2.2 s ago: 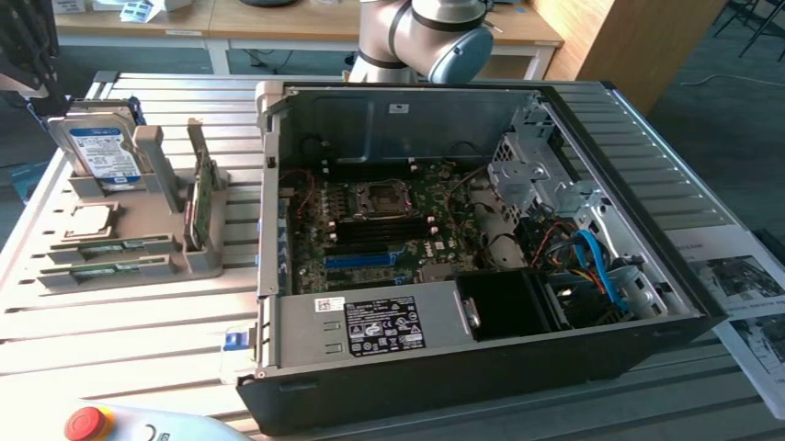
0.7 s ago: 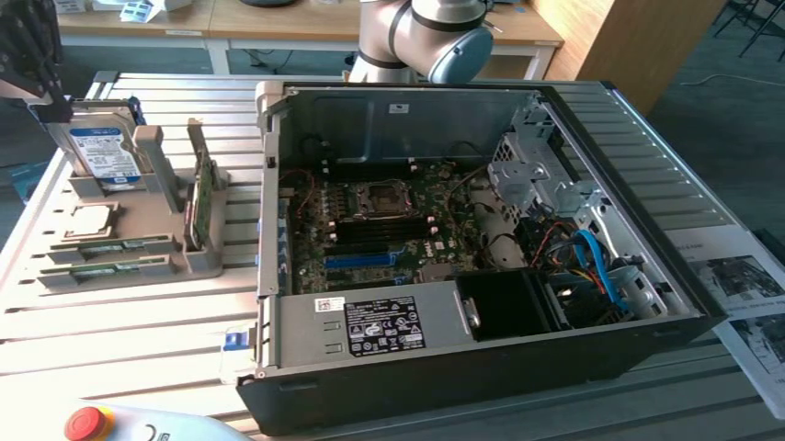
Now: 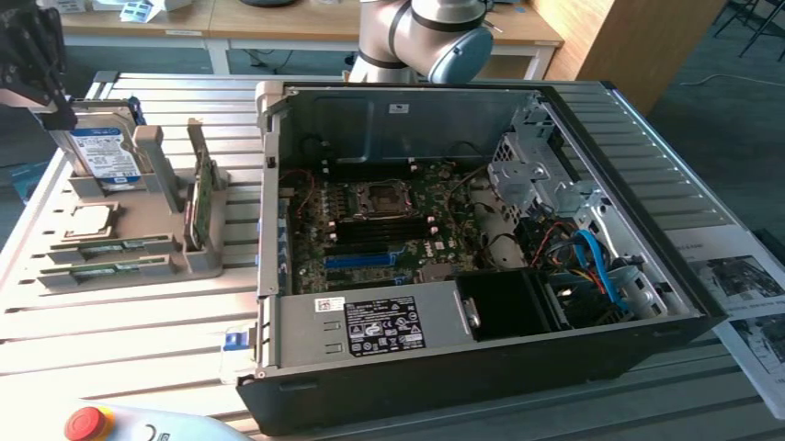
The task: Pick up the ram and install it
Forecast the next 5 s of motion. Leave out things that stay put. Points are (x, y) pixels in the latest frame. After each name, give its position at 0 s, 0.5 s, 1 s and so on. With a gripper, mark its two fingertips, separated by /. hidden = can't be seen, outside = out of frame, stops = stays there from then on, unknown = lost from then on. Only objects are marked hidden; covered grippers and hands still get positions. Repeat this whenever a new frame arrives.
gripper: (67, 130)/(67, 130) (70, 136)/(70, 136) (74, 142)/(74, 142) (77, 148)/(77, 148) (81, 154)/(81, 154) (83, 158)/(83, 158) stops

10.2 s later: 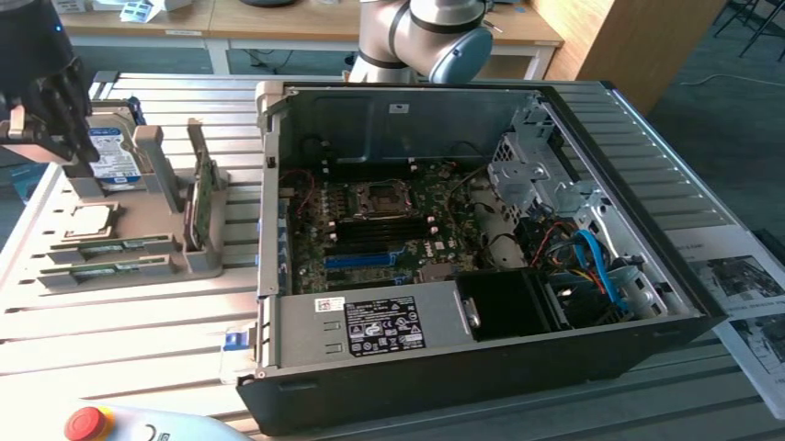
gripper: (90, 164)/(84, 177) (89, 166)/(84, 180) (89, 169)/(83, 182) (89, 171)/(83, 185) (89, 173)/(83, 187) (88, 175)/(83, 189) (88, 177)/(83, 191) (88, 179)/(83, 194) stops

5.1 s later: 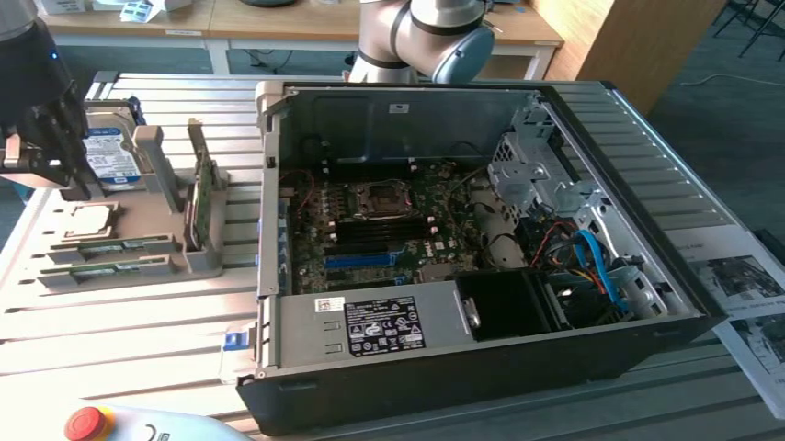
gripper: (87, 186)/(81, 200) (85, 190)/(79, 205) (84, 193)/(78, 208) (84, 194)/(78, 209) (88, 199)/(82, 214) (91, 205)/(86, 220) (95, 210)/(89, 225) (98, 215)/(93, 230) (101, 220)/(96, 235) (104, 225)/(100, 239) (107, 230)/(103, 244)

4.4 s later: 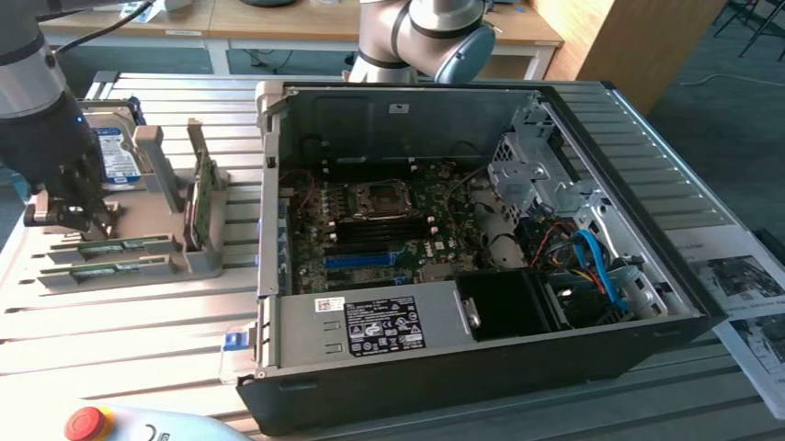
gripper: (104, 224)/(99, 239) (107, 229)/(102, 243) (110, 233)/(105, 248) (111, 235)/(107, 249) (111, 236)/(107, 250) (110, 238)/(106, 252) (110, 238)/(106, 253) (111, 240)/(107, 254) (113, 243)/(109, 257) stops

